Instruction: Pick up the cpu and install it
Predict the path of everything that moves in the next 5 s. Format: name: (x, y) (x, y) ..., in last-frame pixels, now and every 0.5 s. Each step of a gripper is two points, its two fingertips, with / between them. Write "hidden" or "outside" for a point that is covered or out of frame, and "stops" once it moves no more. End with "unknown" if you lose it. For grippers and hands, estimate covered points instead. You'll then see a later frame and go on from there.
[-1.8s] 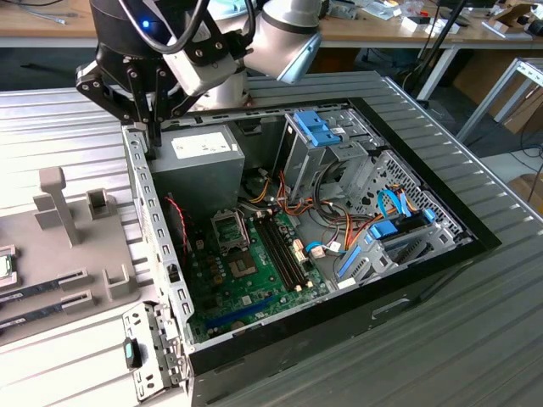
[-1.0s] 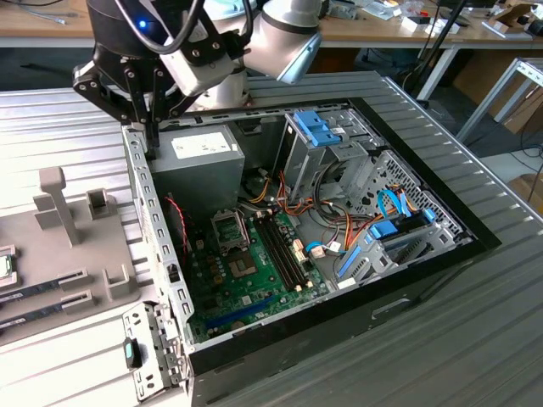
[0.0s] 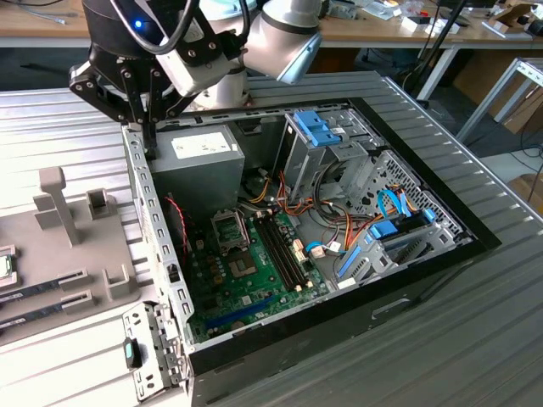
gripper: (149, 141)/(149, 142) (148, 142)/(147, 142) (146, 142)/(146, 142) (141, 142)/(141, 142) (140, 143)/(139, 143) (138, 143)/(137, 143) (137, 143)/(136, 143) (135, 143)/(134, 143) (134, 143)/(133, 143) stops

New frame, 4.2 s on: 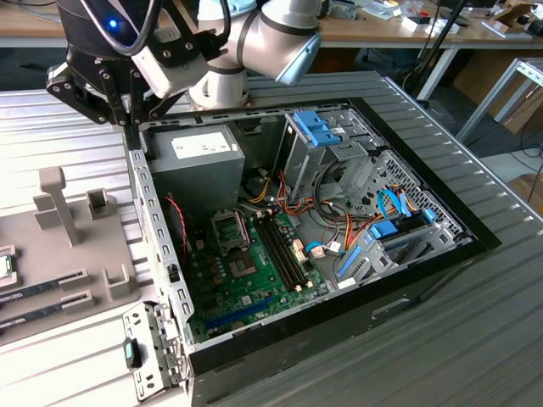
gripper: (133, 143)/(133, 143) (131, 144)/(130, 144) (129, 144)/(128, 144) (128, 144)/(127, 144) (127, 144)/(126, 144) (126, 144)/(126, 144) (125, 145)/(125, 145) (124, 145)/(124, 145) (123, 145)/(123, 145) (119, 146)/(118, 146) (118, 146)/(117, 146)

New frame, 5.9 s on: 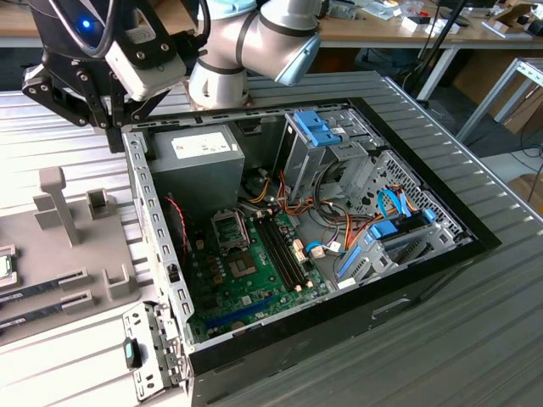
gripper: (117, 146)/(116, 146) (116, 146)/(115, 146) (115, 146)/(114, 146) (113, 146)/(112, 146) (111, 147)/(111, 147) (109, 147)/(108, 147) (108, 147)/(108, 147) (106, 148)/(105, 148) (103, 148)/(102, 148) (101, 148)/(100, 148) (99, 148)/(98, 149)

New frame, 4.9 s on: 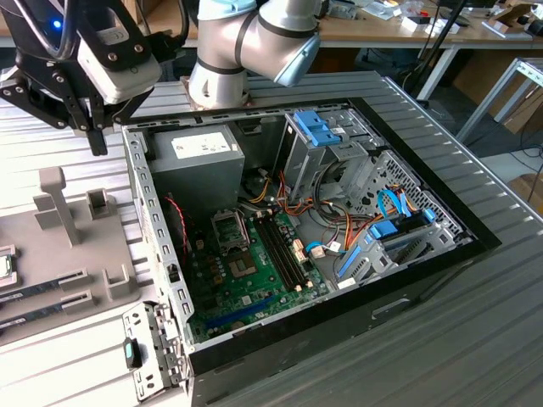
gripper: (99, 148)/(98, 148) (97, 149)/(97, 149) (96, 149)/(95, 149) (94, 149)/(94, 149) (93, 149)/(92, 149) (91, 150)/(91, 150) (90, 150)/(89, 150) (88, 150)/(88, 150) (87, 150)/(86, 150) stops

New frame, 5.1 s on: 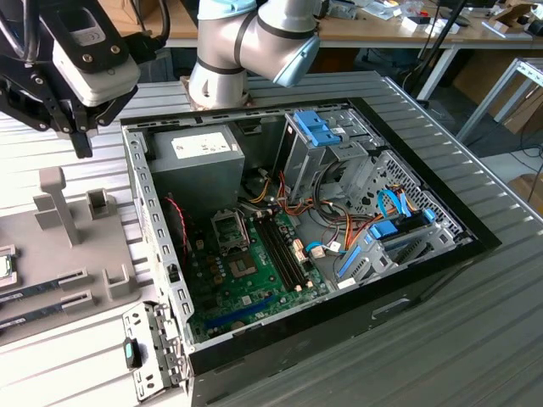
gripper: (84, 151)/(83, 151) (82, 151)/(82, 151) (81, 151)/(80, 151) (79, 151)/(79, 151) (78, 152)/(78, 152) (77, 152)/(77, 152) (76, 152)/(76, 152) stops

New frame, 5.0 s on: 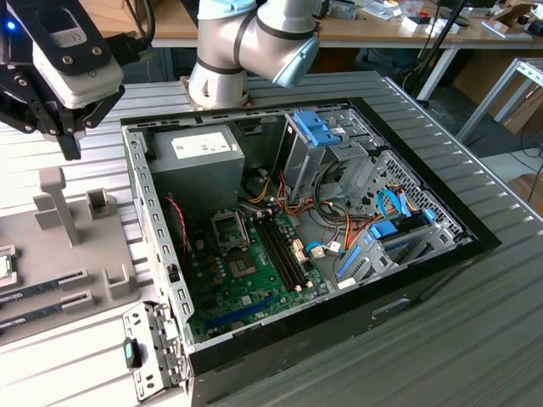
gripper: (72, 153)/(72, 153) (70, 153)/(69, 153) (69, 155)/(68, 155) (67, 156)/(66, 156) (65, 156)/(65, 156) (63, 156)/(63, 156) (62, 157)/(62, 157) (61, 157)/(61, 157) stops

